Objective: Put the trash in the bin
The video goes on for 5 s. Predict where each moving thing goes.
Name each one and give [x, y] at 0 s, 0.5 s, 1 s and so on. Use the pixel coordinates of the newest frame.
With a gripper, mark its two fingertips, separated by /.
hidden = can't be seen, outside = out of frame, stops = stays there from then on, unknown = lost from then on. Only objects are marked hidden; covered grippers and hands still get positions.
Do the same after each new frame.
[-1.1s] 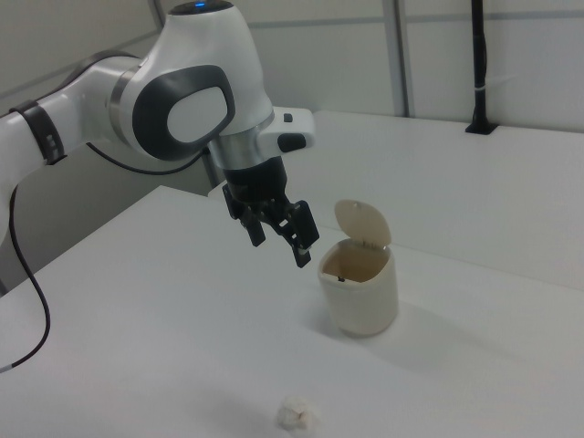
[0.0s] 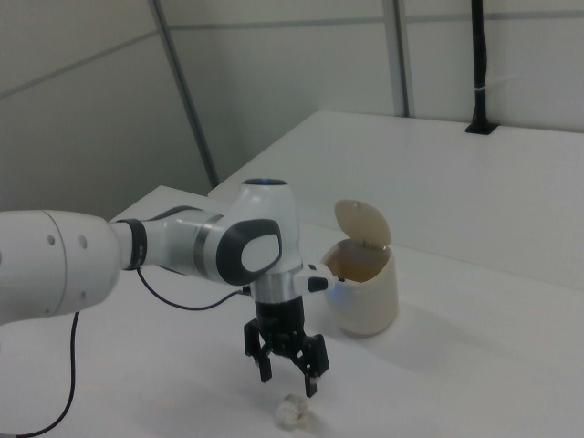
crumpled white paper ball: [293, 412] [291, 412] [297, 376] [311, 336] [335, 307] [360, 279] hidden hidden hidden hidden hidden
gripper: [310, 392]/[269, 379] [310, 420]/[275, 411] [304, 410]/[286, 405] [321, 313]/[304, 311] [355, 261]/[339, 261] [368, 263]/[346, 260] [351, 274]/[314, 264] [308, 266]/[268, 254] [294, 269]/[253, 255] stops

